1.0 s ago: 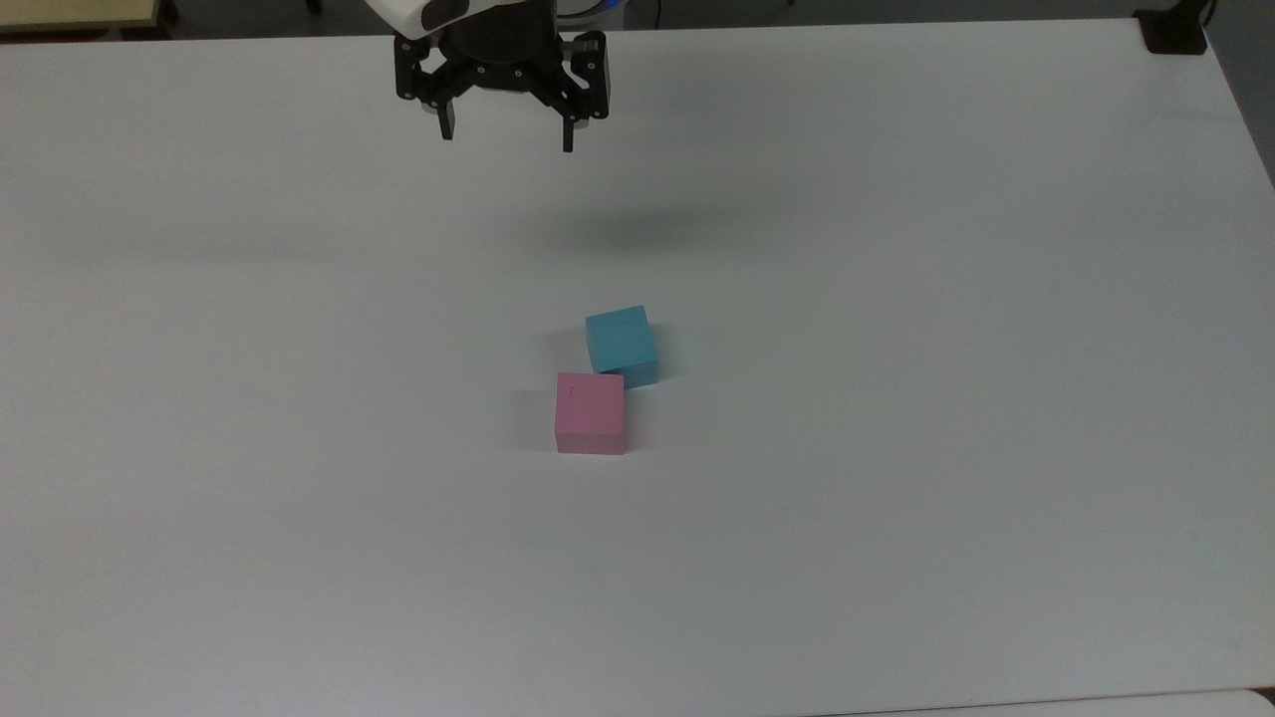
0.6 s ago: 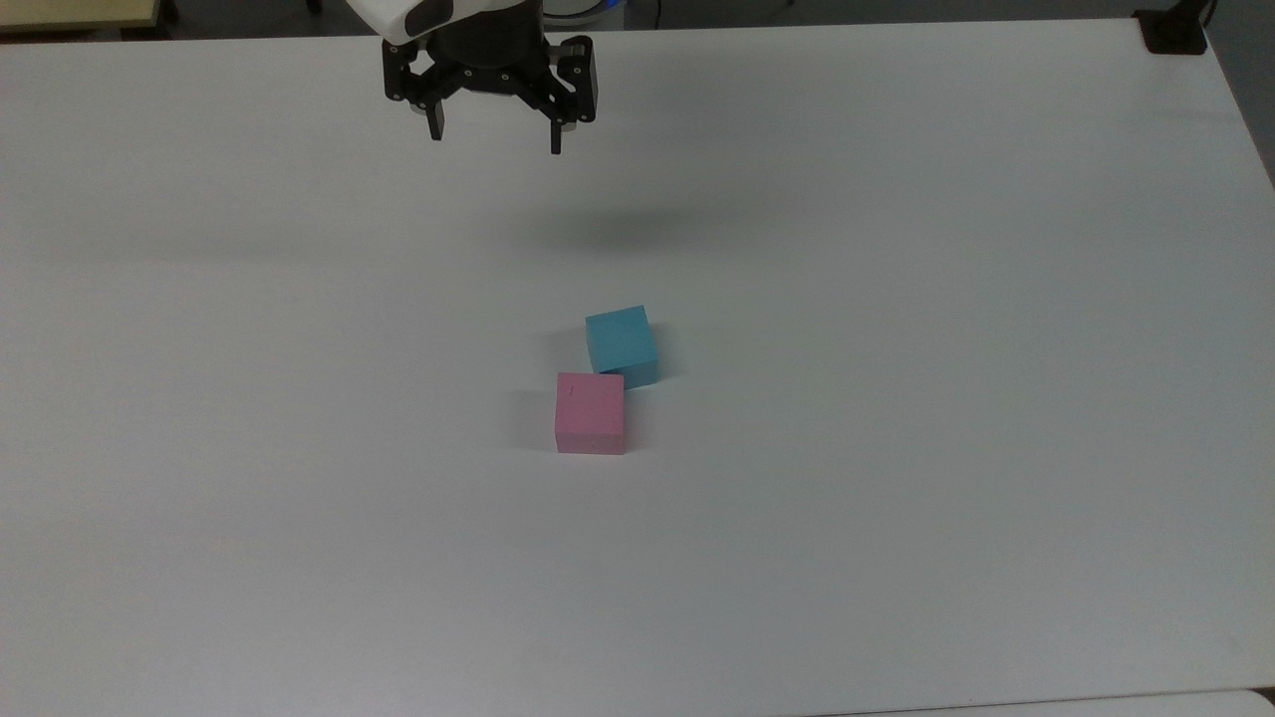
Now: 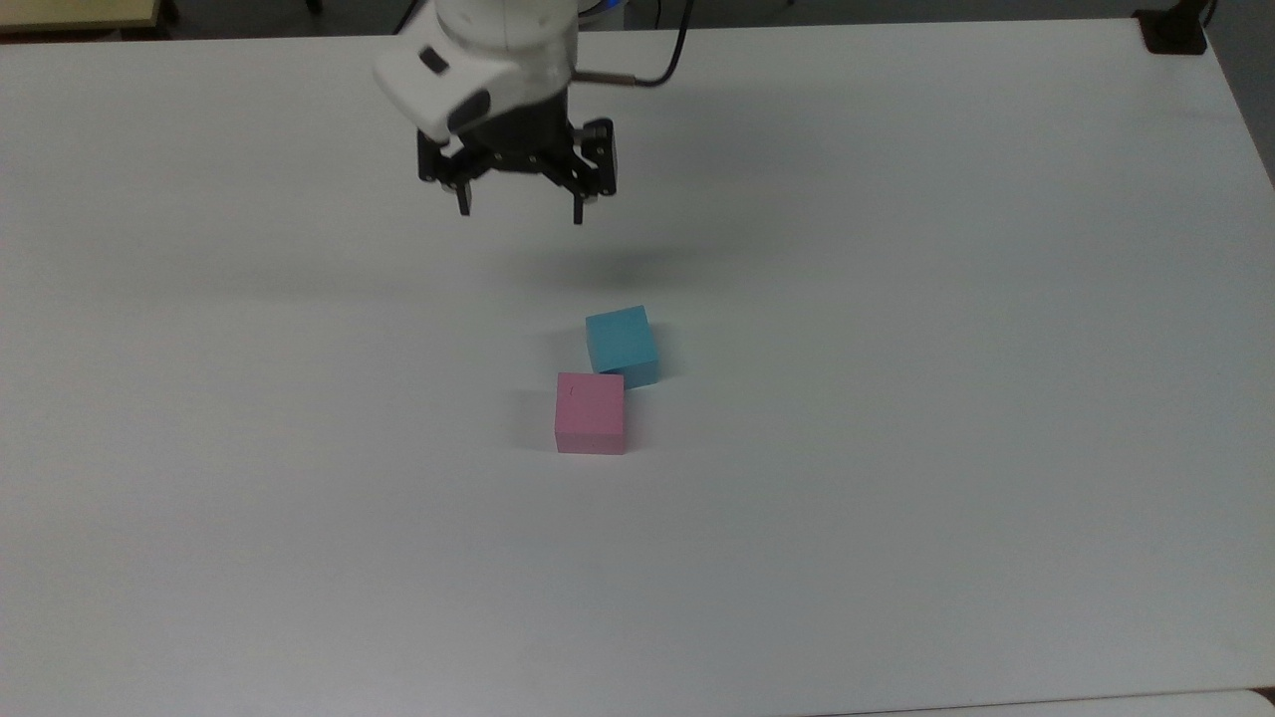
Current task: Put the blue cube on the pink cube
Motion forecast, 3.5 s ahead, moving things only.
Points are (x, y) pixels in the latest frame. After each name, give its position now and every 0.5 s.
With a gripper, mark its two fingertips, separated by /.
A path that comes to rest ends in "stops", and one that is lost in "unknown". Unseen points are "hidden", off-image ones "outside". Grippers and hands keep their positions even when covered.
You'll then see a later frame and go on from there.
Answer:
blue cube: (622, 349) (622, 349) (622, 349) (625, 338) (603, 345) (578, 388) stops
gripper: (472, 208)/(573, 215) (561, 303)/(650, 300) (579, 340)/(661, 337) (599, 342)/(652, 341) (552, 328)/(611, 332) (548, 380)/(607, 388) (528, 373)/(625, 387) (455, 142)/(562, 165)

